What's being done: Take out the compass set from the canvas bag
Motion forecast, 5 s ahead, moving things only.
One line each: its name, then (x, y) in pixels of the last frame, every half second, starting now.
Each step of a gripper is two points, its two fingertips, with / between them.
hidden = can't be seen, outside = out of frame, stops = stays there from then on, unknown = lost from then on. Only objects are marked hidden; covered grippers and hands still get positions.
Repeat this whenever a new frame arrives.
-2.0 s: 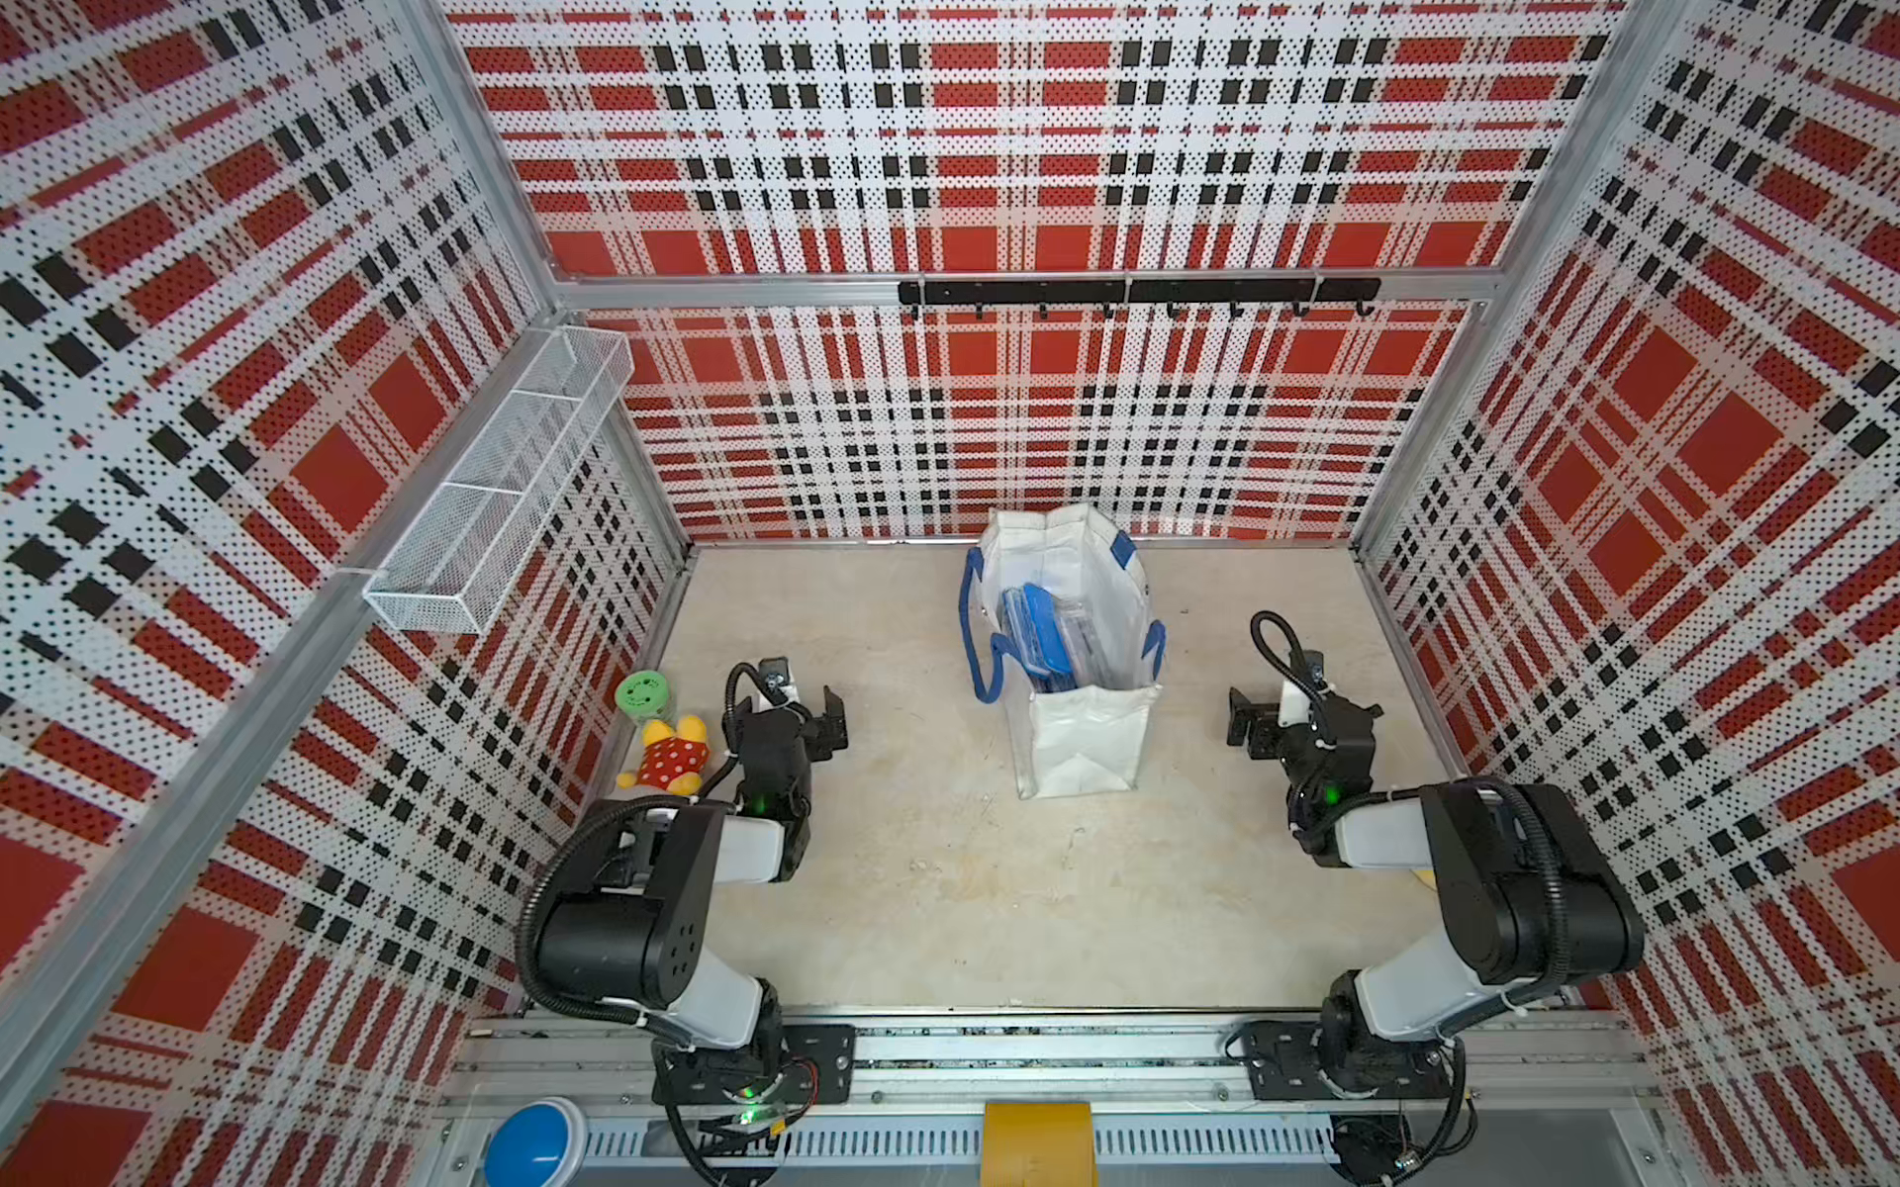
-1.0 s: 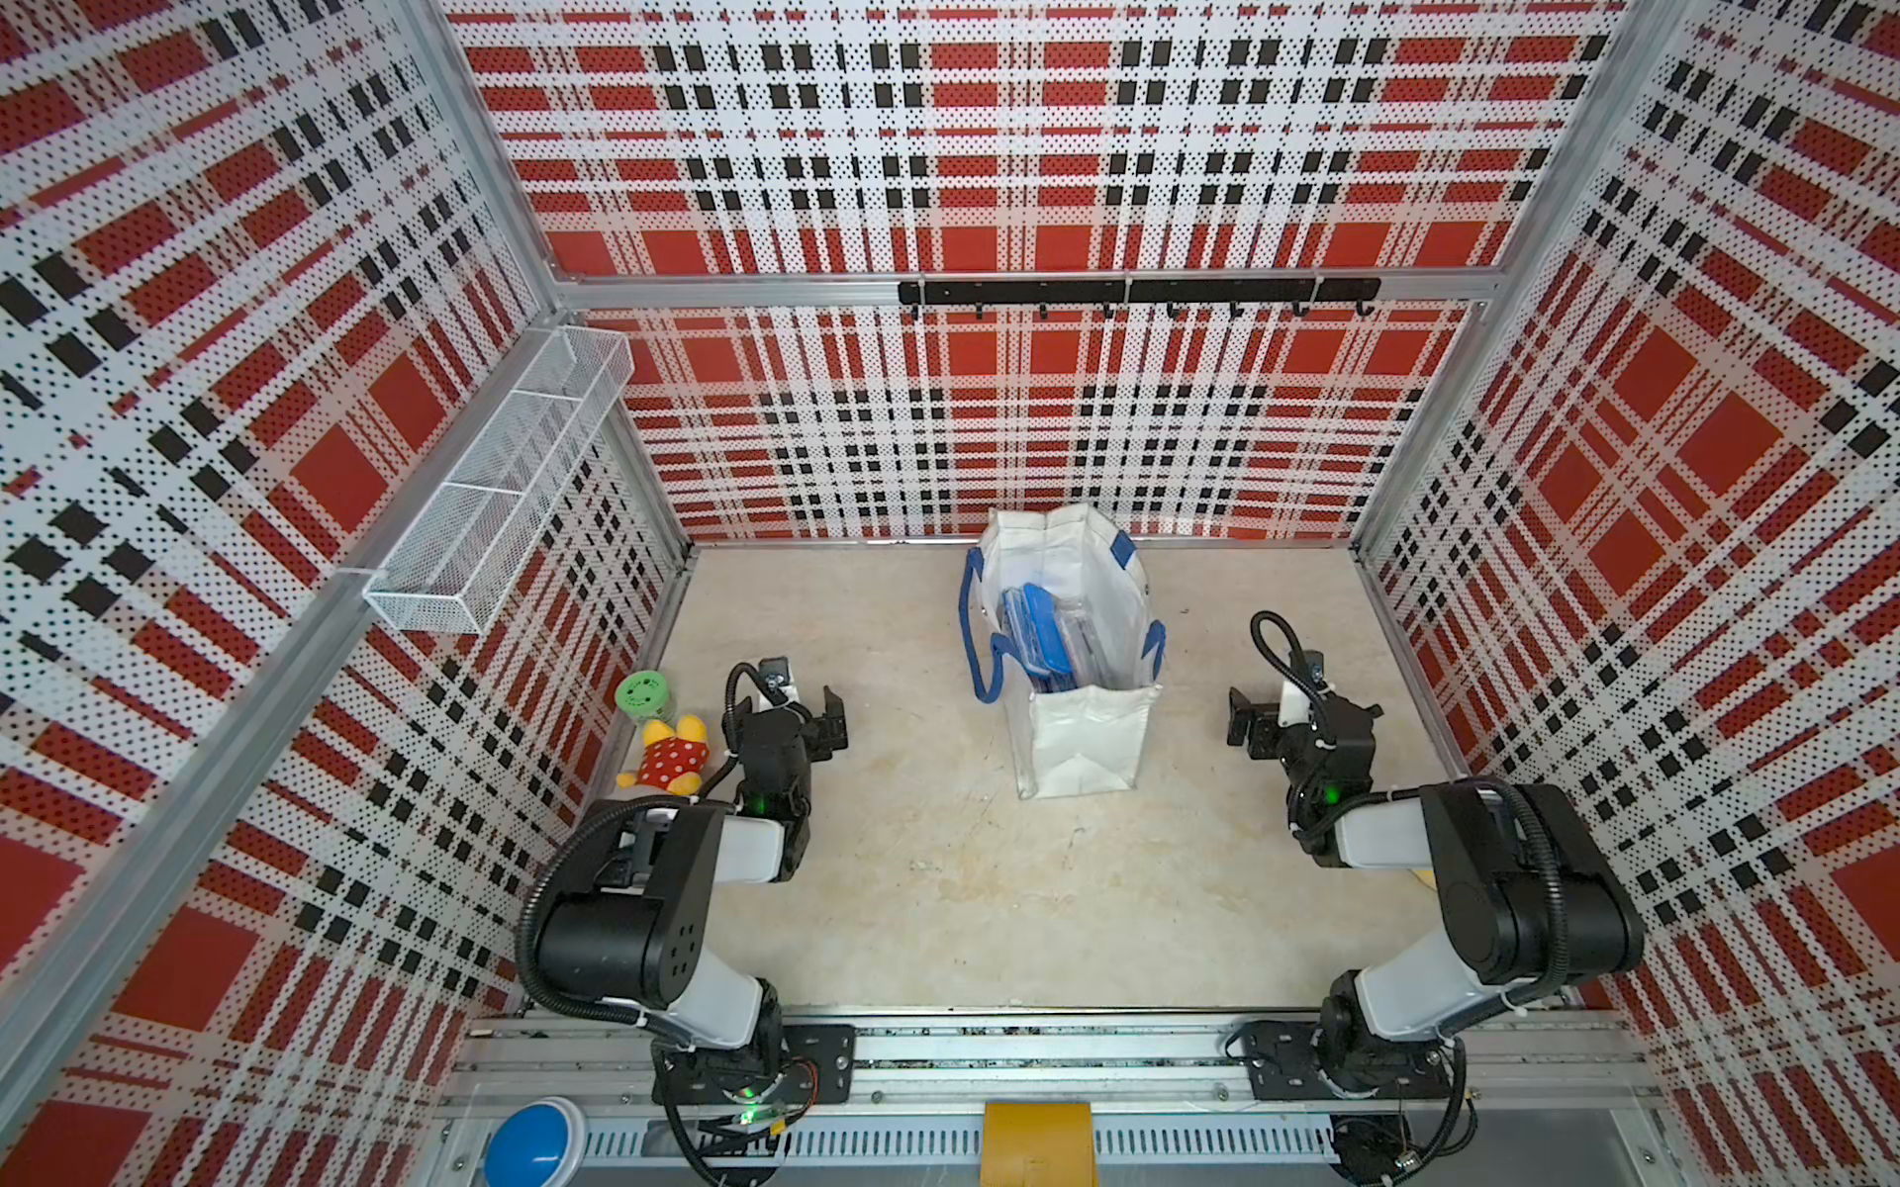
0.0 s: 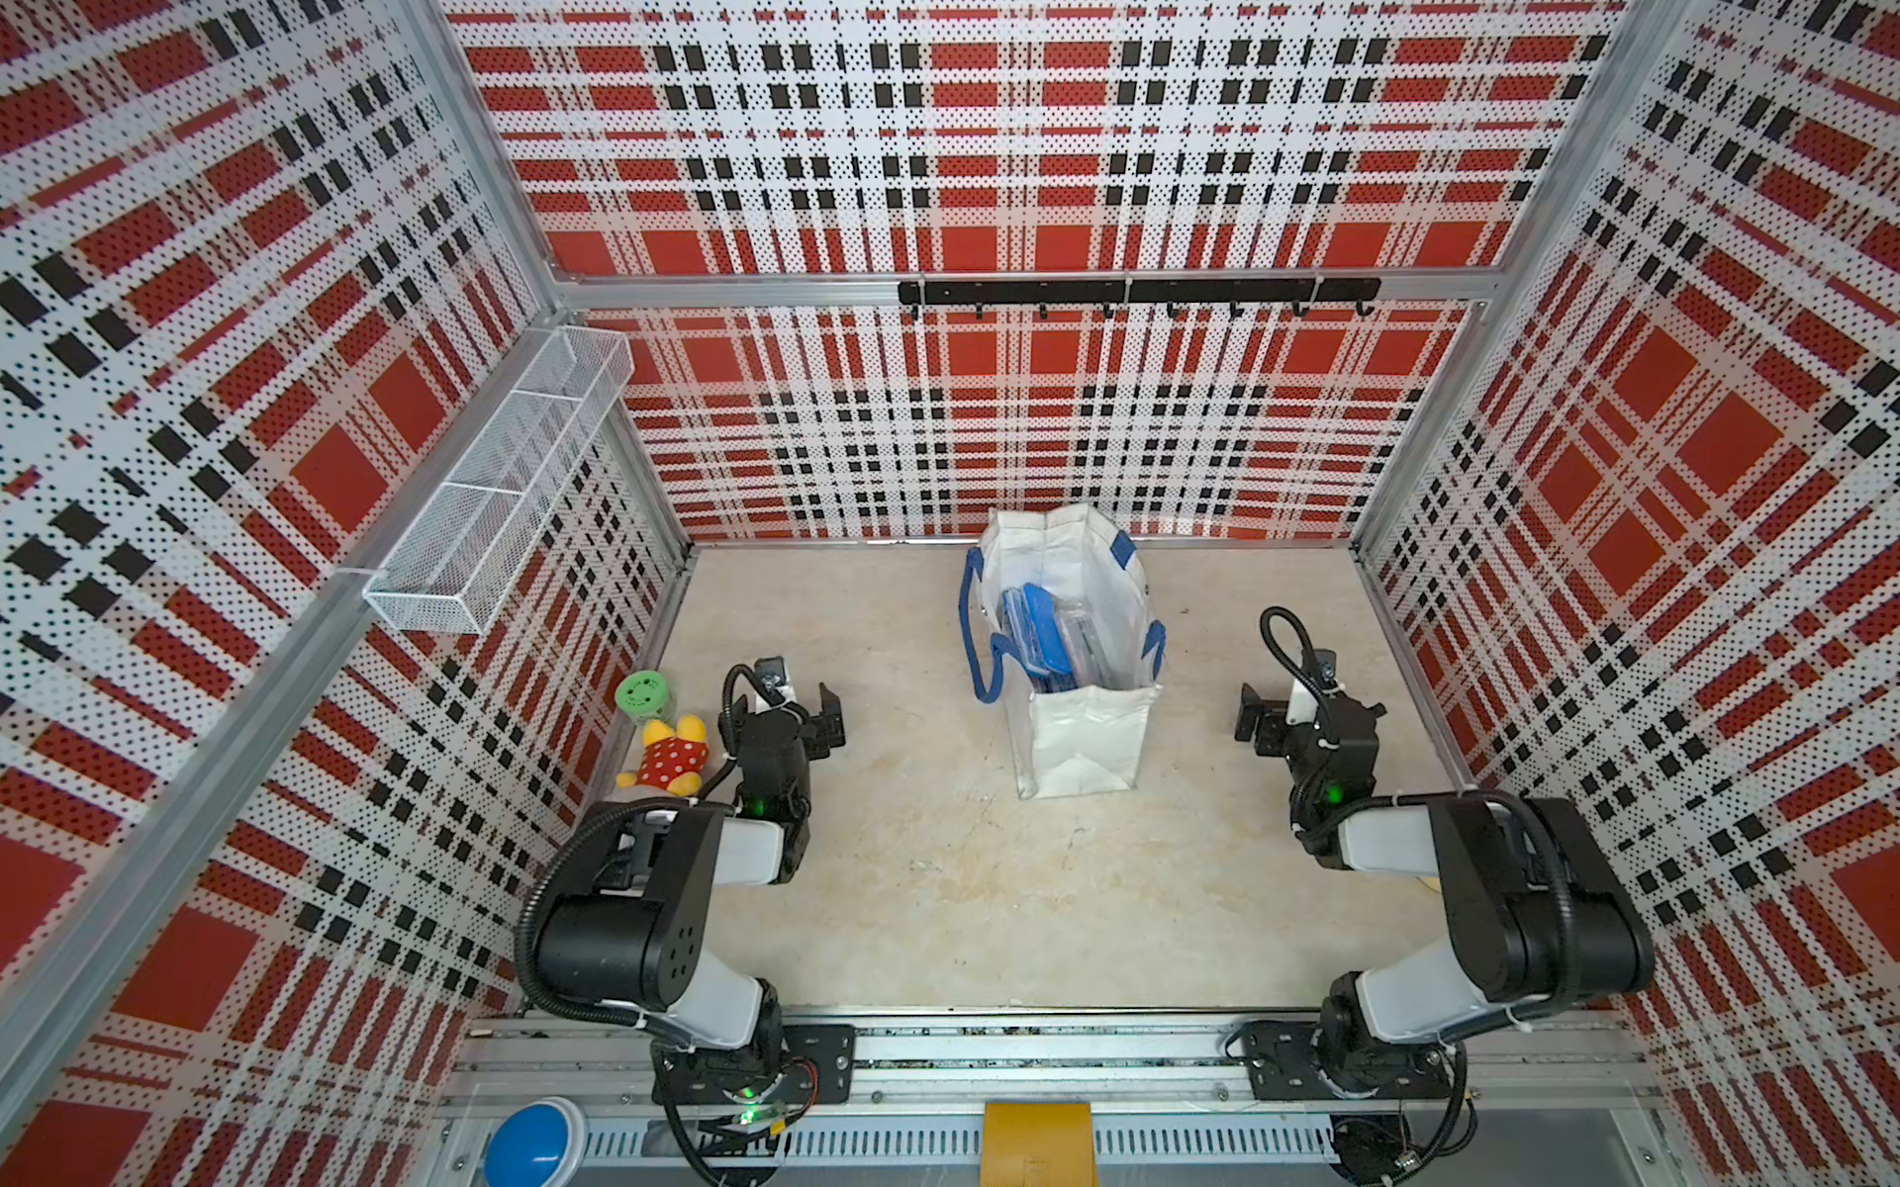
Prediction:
white canvas bag with blue handles: (1066, 653) (1066, 653) (1066, 653) (1066, 653) (1066, 653) (1066, 653) (1065, 650) (1064, 646) (1060, 644) (1047, 650) (1032, 681)
robot's left gripper: (746, 700)/(818, 690) (711, 670)/(793, 650) (675, 658)/(740, 609) (769, 642)/(813, 595) (910, 619)/(952, 588) (989, 646)/(1028, 620) (1022, 628)/(1024, 627) (1012, 613)/(1014, 612) (1012, 613)/(1014, 613) (996, 583)/(998, 582) (1010, 622)/(1012, 622)
robot's right gripper: (1246, 687)/(1317, 690) (1290, 645)/(1366, 666) (1281, 684)/(1344, 727) (1274, 639)/(1320, 691) (1285, 603)/(1326, 645) (1208, 637)/(1256, 664) (1191, 642)/(1238, 664) (1161, 604)/(1204, 629) (1136, 592)/(1156, 605) (1103, 645)/(1104, 645) (1087, 724)/(1103, 732)

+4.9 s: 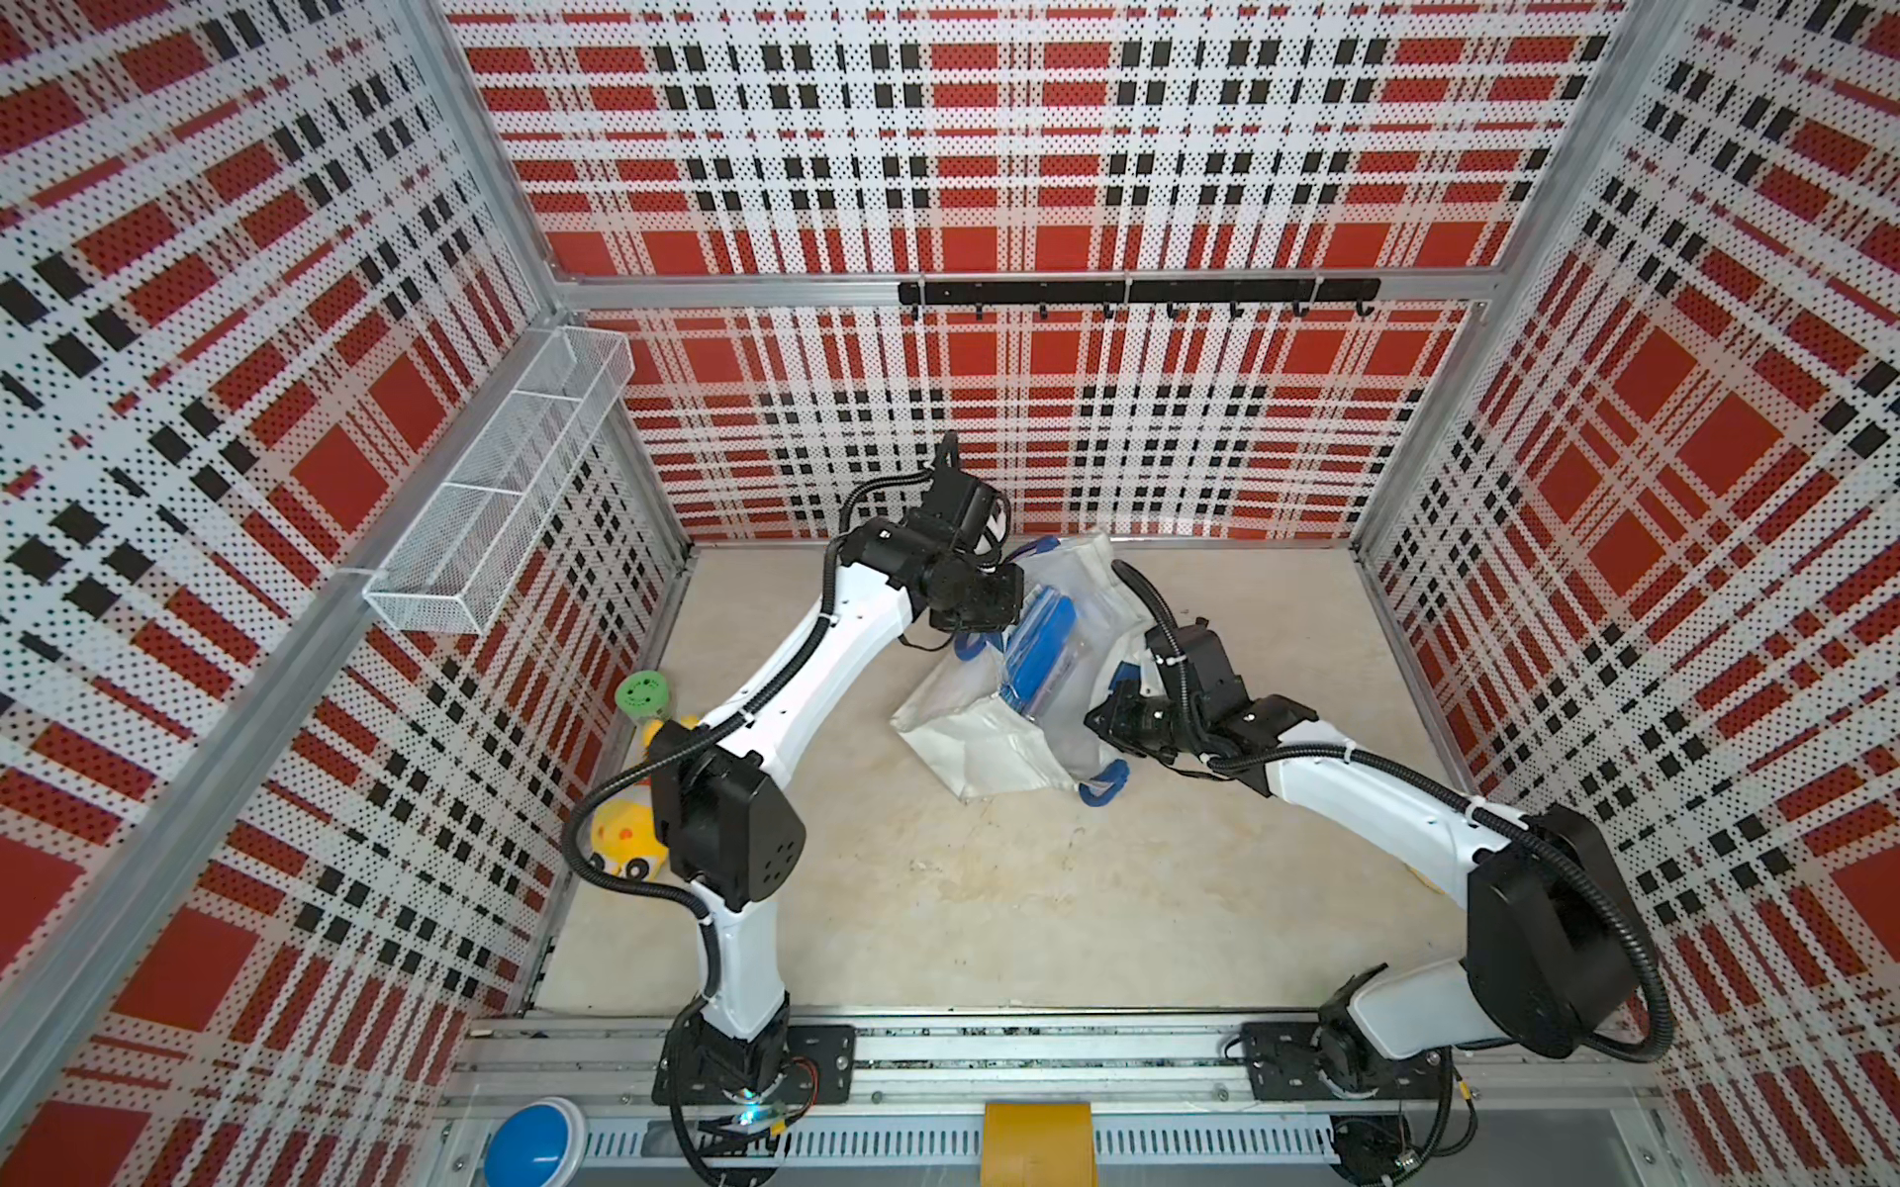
blue compass set case: (1042, 653) (1081, 715) (1081, 715) (1079, 713) (1075, 710) (1092, 693) (1143, 659) (1194, 625) (1199, 621) (1174, 637) (1166, 648)
blue compass set case: (1027, 647) (1045, 694) stops
robot's right gripper: (1083, 720)/(1088, 723) (1138, 697)/(1168, 714) (1075, 719)/(1109, 736) (1073, 712)/(1108, 736) (1063, 703)/(1098, 729) (1059, 699)/(1070, 706) (1065, 673)/(1074, 679) (1180, 623)/(1188, 629) (1180, 617)/(1188, 623) (1154, 629)/(1162, 633) (1161, 641)/(1181, 654)

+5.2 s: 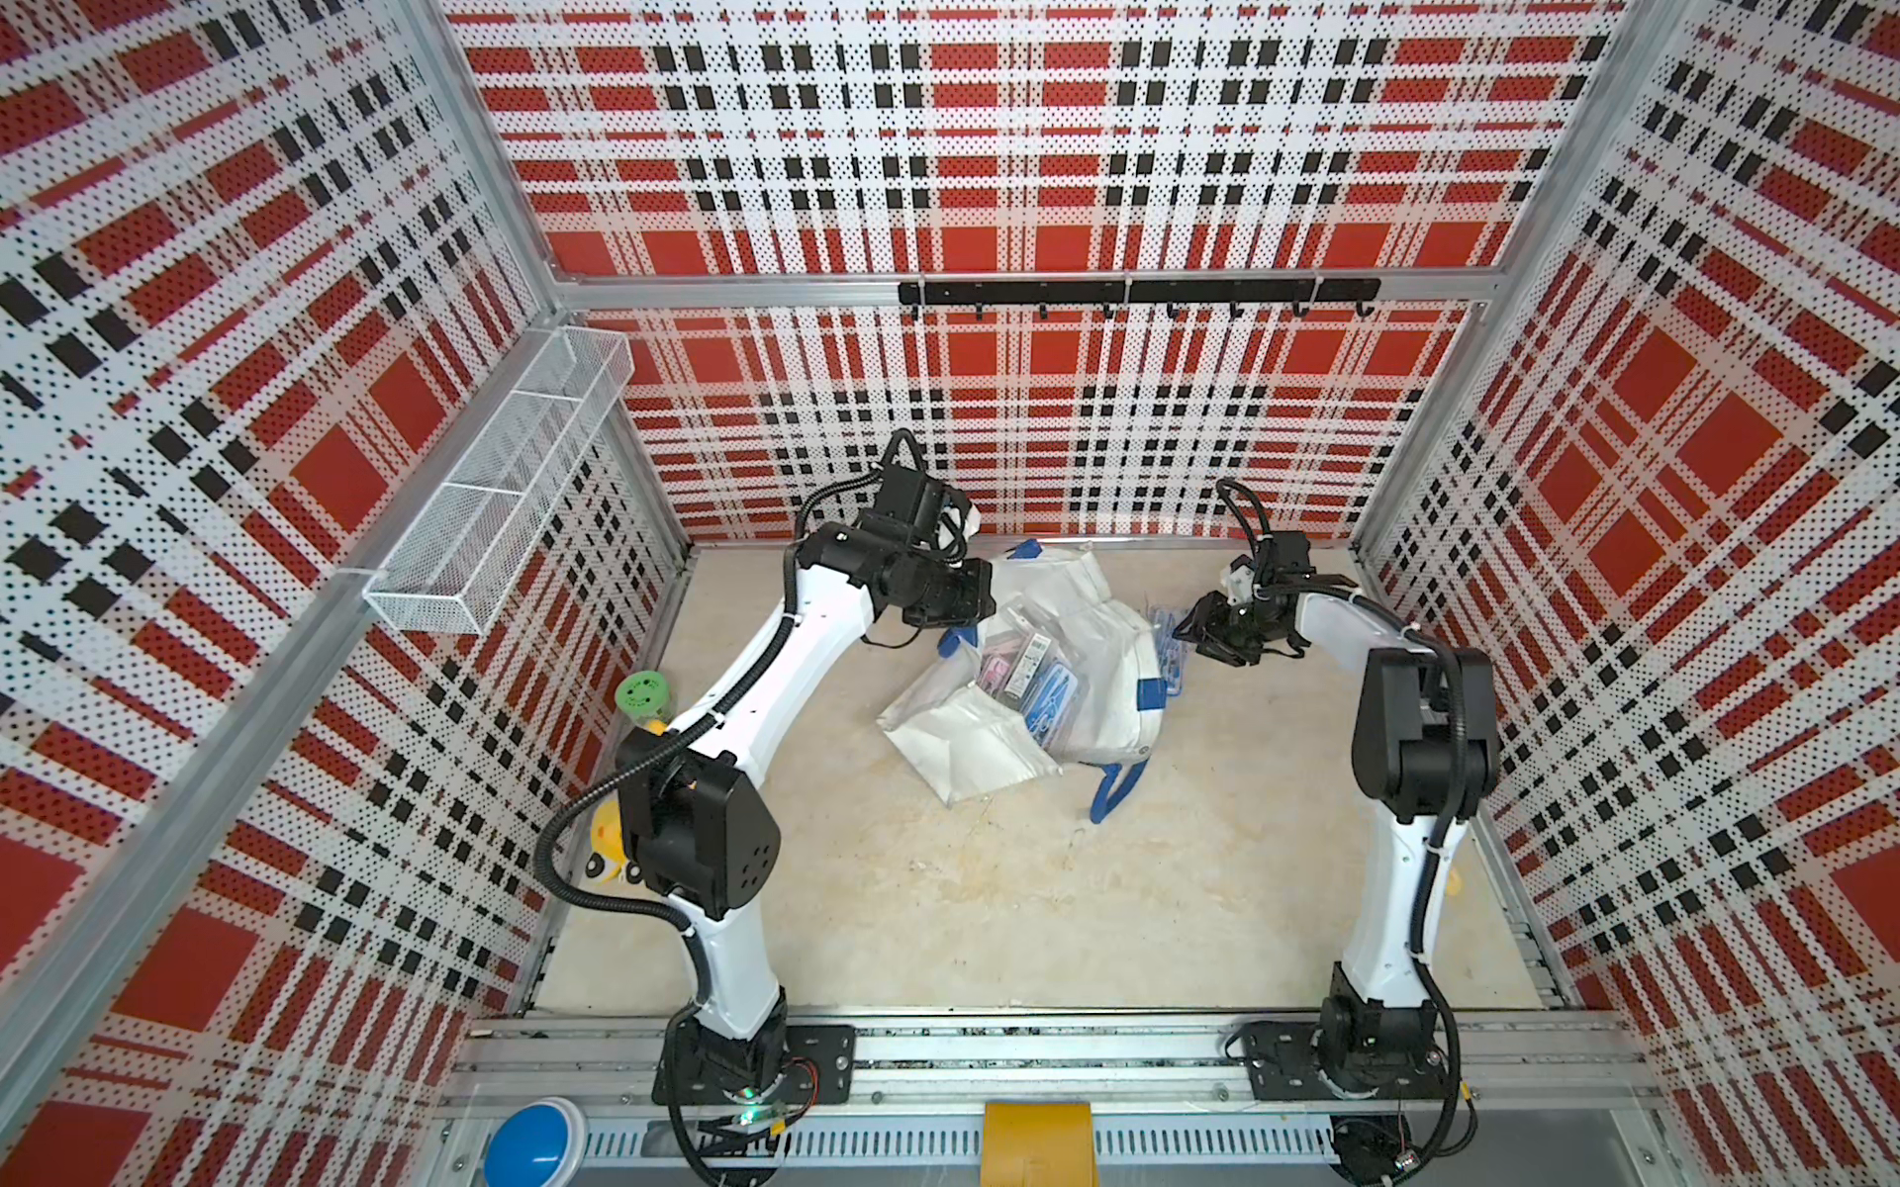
blue compass set case: (1048, 700) (1054, 703) (1052, 703) (1051, 703) (1051, 701) (1053, 700) (1056, 700) (1087, 709) (1223, 656) stops
robot's left gripper: (992, 608)/(994, 608) (1011, 620)/(1012, 620) (1034, 635)/(1036, 635) (1035, 637)/(1036, 637) (1036, 639)/(1038, 639) (1036, 642)/(1038, 642) (1036, 642)/(1038, 642) (1031, 638)/(1033, 638) (1029, 636)/(1031, 636) stops
robot's right gripper: (1172, 633)/(1194, 647) (1171, 618)/(1193, 632) (1073, 683)/(1099, 696) (1054, 701)/(1087, 726) (1042, 689)/(1075, 716) (1033, 681)/(1060, 704) (1039, 678)/(1065, 699) (1077, 654)/(1108, 670) (1216, 591)/(1251, 608) (1212, 612)/(1247, 623) (1197, 621)/(1232, 628)

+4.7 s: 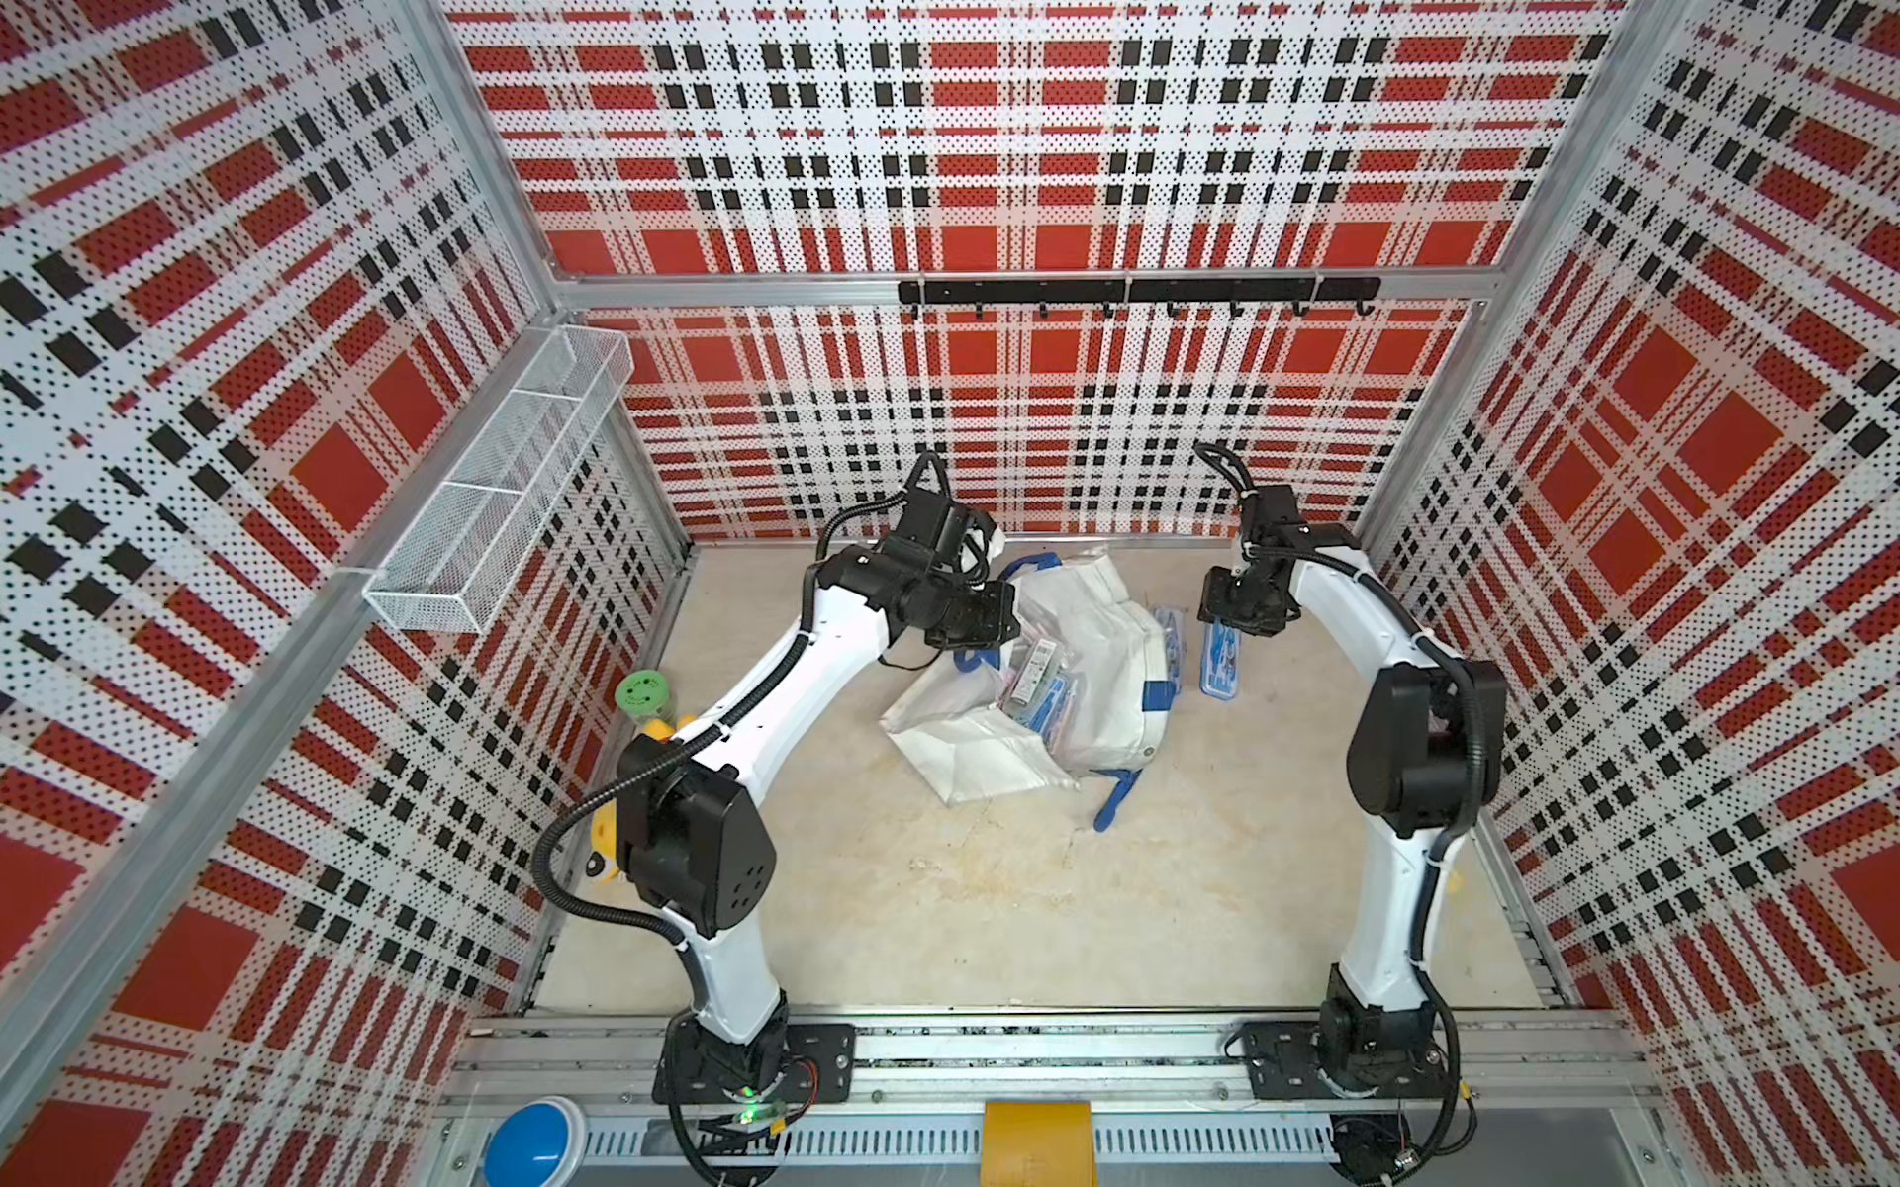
robot's right gripper: (1201, 615)/(1236, 624) (1197, 627)/(1231, 633) (1197, 635)/(1232, 641) (1195, 625)/(1238, 633) (1151, 579)/(1188, 592) (1067, 691)/(1096, 705) (1038, 664)/(1067, 685) (1028, 646)/(1057, 667) (1004, 637)/(1026, 655) (1002, 651)/(1010, 658) (1019, 602)/(1025, 607)

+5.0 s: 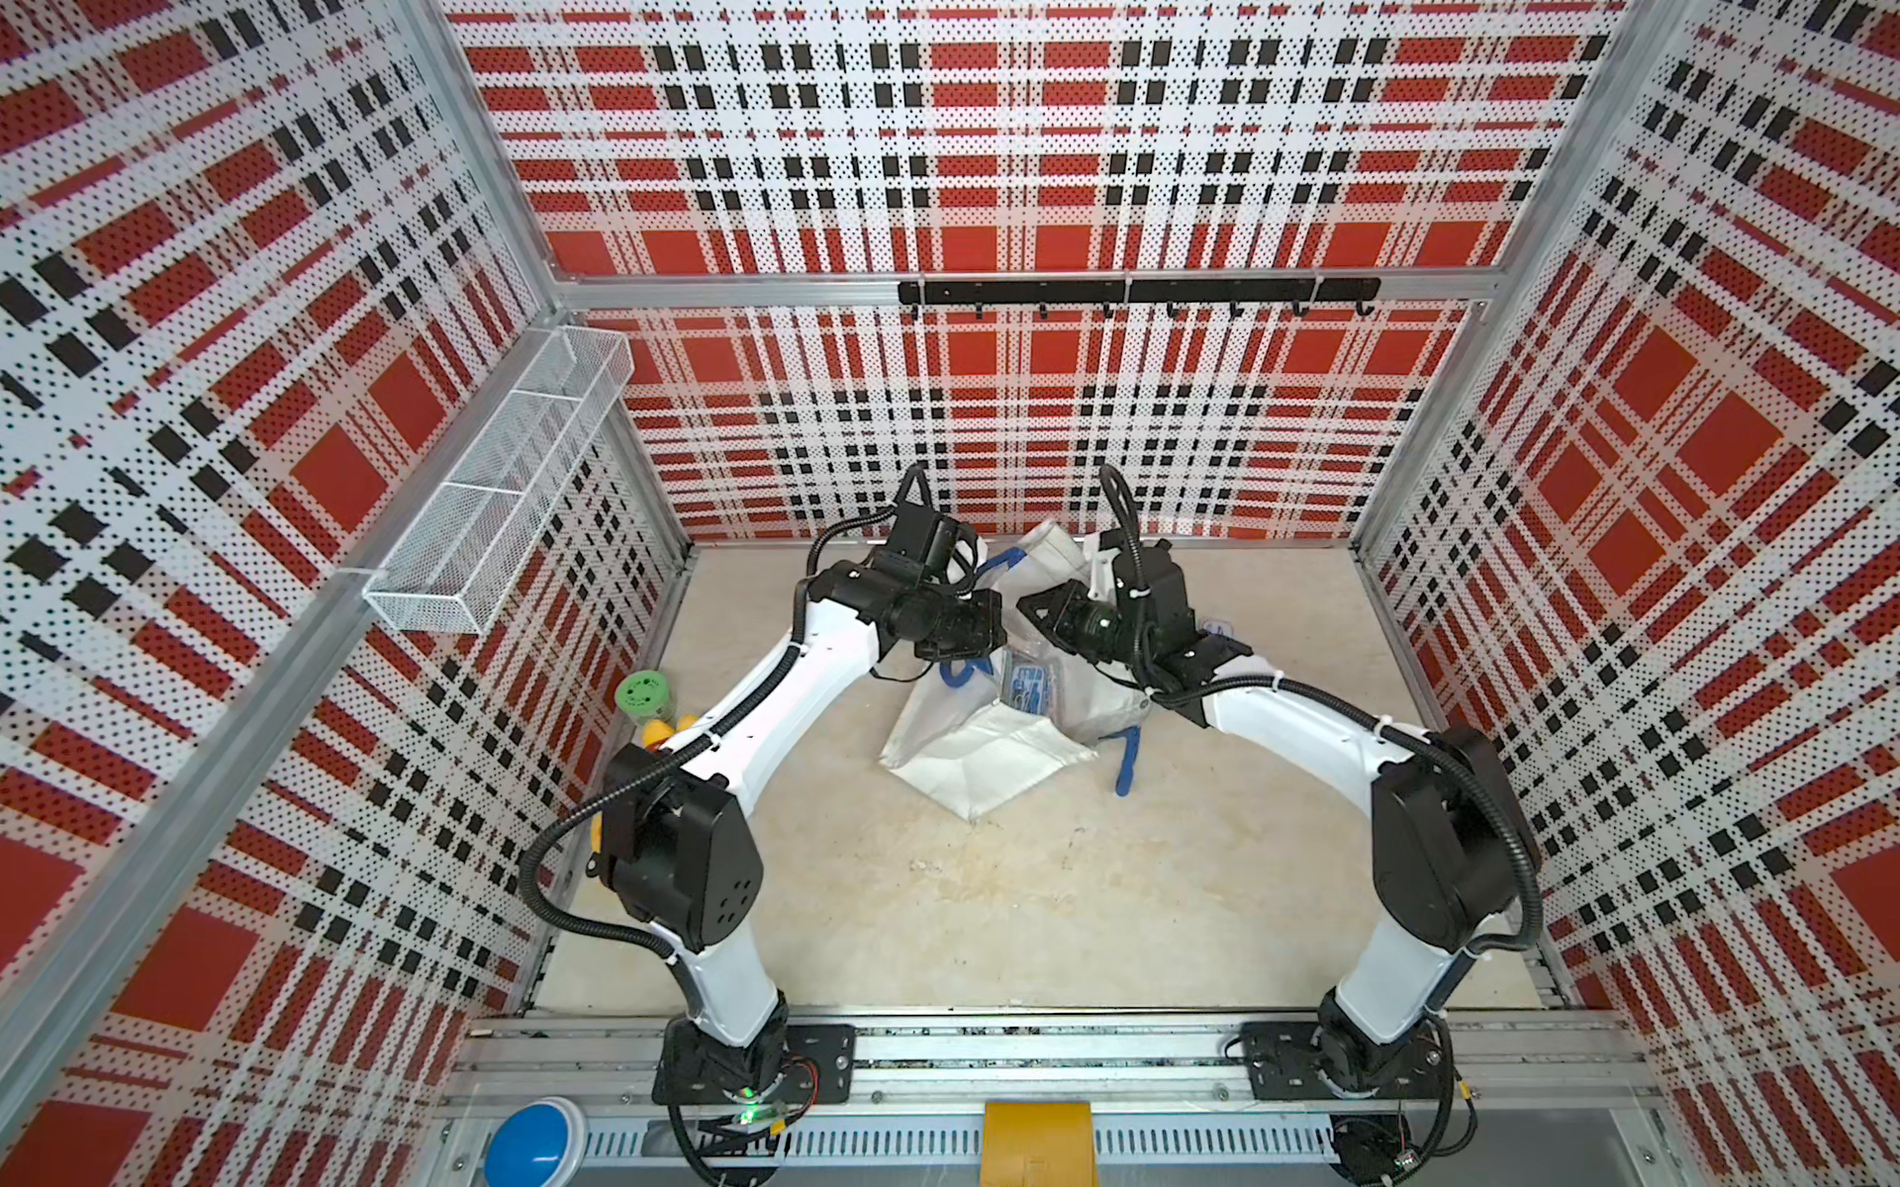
blue compass set case: (1027, 688) (1030, 683) (1034, 692) (1037, 701) (1041, 704) (1044, 699) (1040, 690) (1061, 677) (1082, 674) (1074, 710) (1063, 703)
robot's left gripper: (1003, 639)/(1005, 639) (997, 615)/(999, 615) (1013, 594)/(1015, 594) (1028, 631)/(1029, 631) (1037, 634)/(1039, 635) (1035, 636)/(1036, 636) (1024, 630)/(1025, 630) stops
robot's right gripper: (1016, 604)/(1022, 609) (1026, 642)/(1037, 647) (995, 689)/(1018, 703) (1025, 668)/(1056, 691) (1056, 696)/(1085, 724) (1034, 693)/(1055, 716) (1028, 688)/(1039, 702) (1041, 655)/(1054, 667) (1072, 645)/(1087, 656) (1066, 687)/(1093, 704) (1068, 687)/(1089, 701)

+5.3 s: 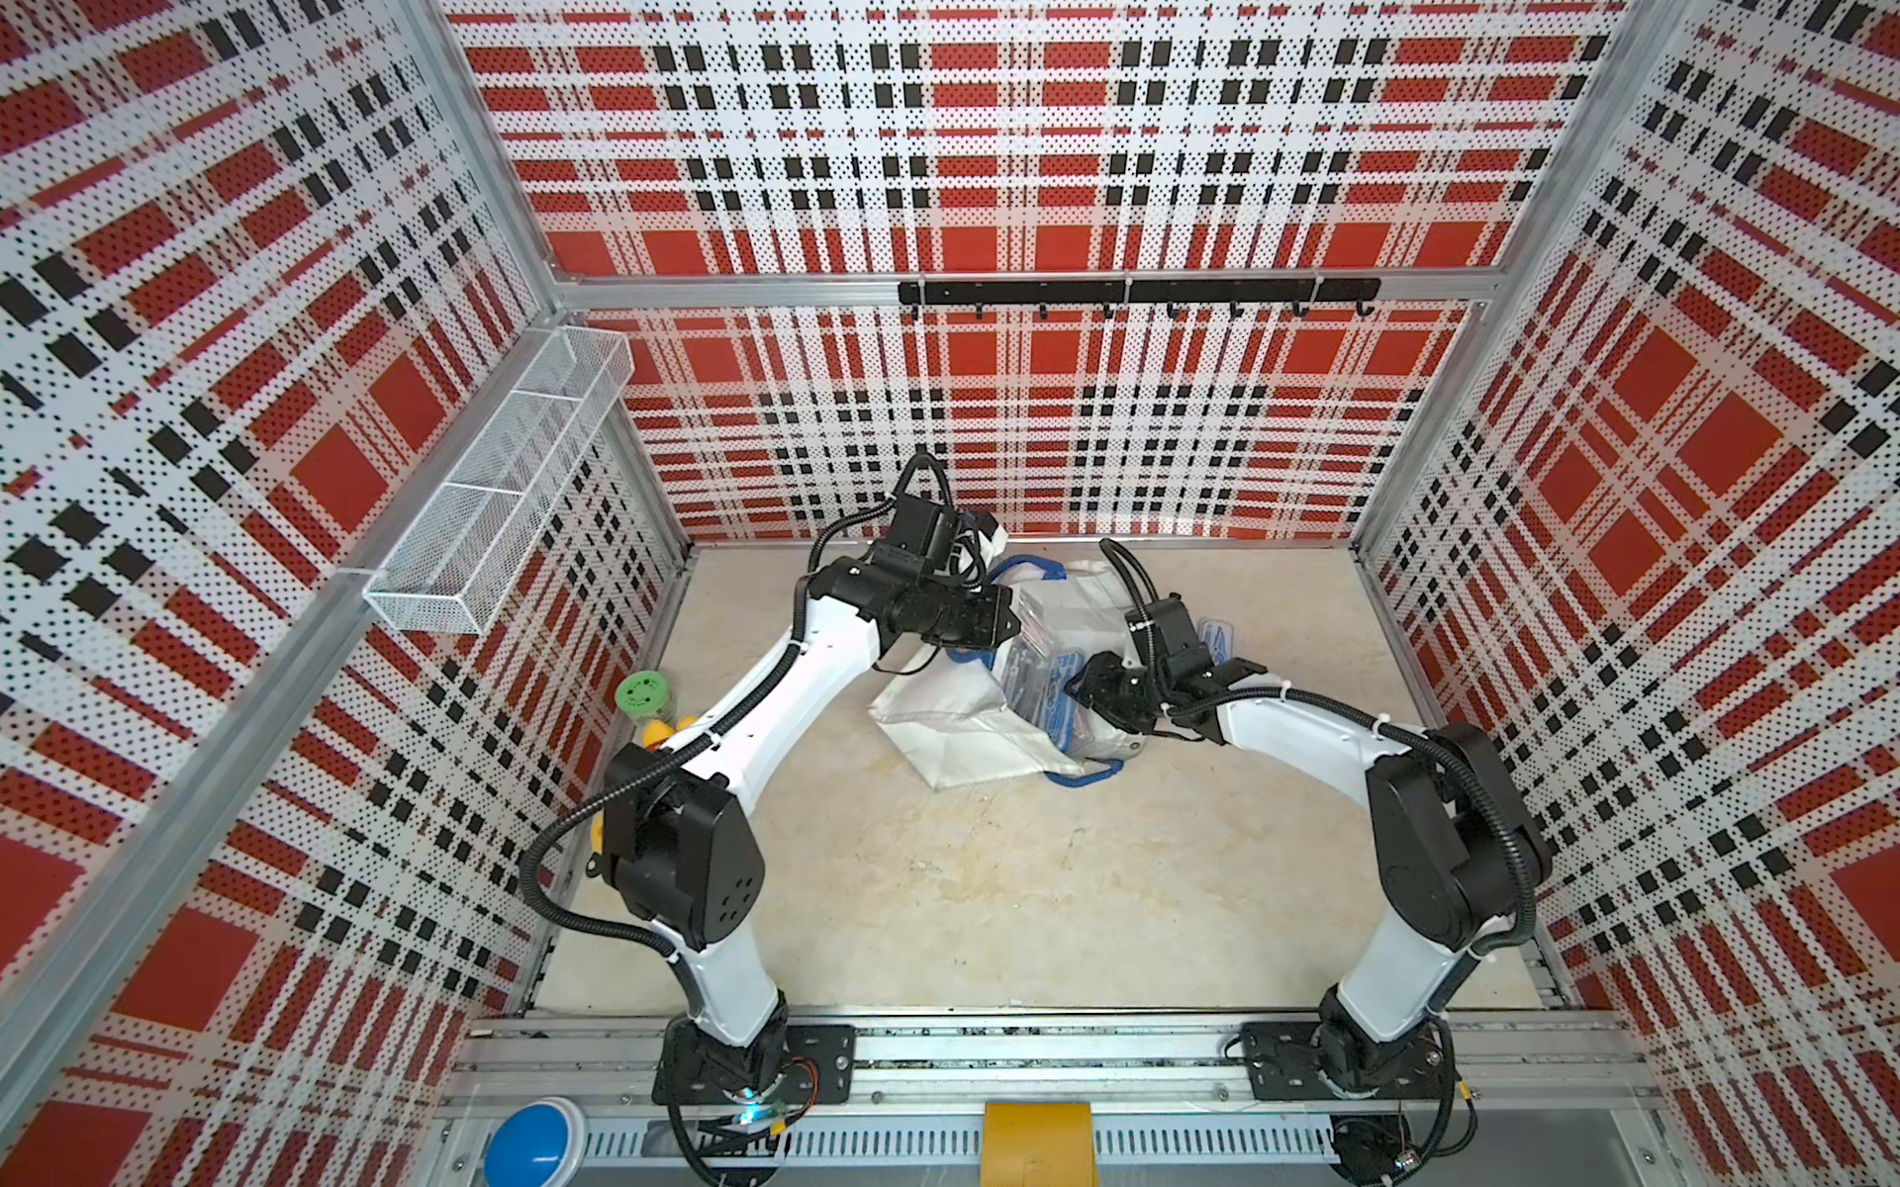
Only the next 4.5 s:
blue compass set case: (1063, 703) (1062, 704) (1060, 706) (1059, 701) (1066, 677) (1115, 670) (1183, 680) (1243, 688) (1268, 685) (1268, 665)
robot's right gripper: (1064, 688)/(1089, 705) (1051, 678)/(1075, 692) (1043, 691)/(1070, 707) (1038, 696)/(1047, 703) (1044, 672)/(1052, 677) (1109, 661)/(1117, 665) (1228, 658)/(1236, 664) (1228, 682)/(1236, 688) (1252, 683)/(1260, 689) (1256, 659)/(1263, 665)

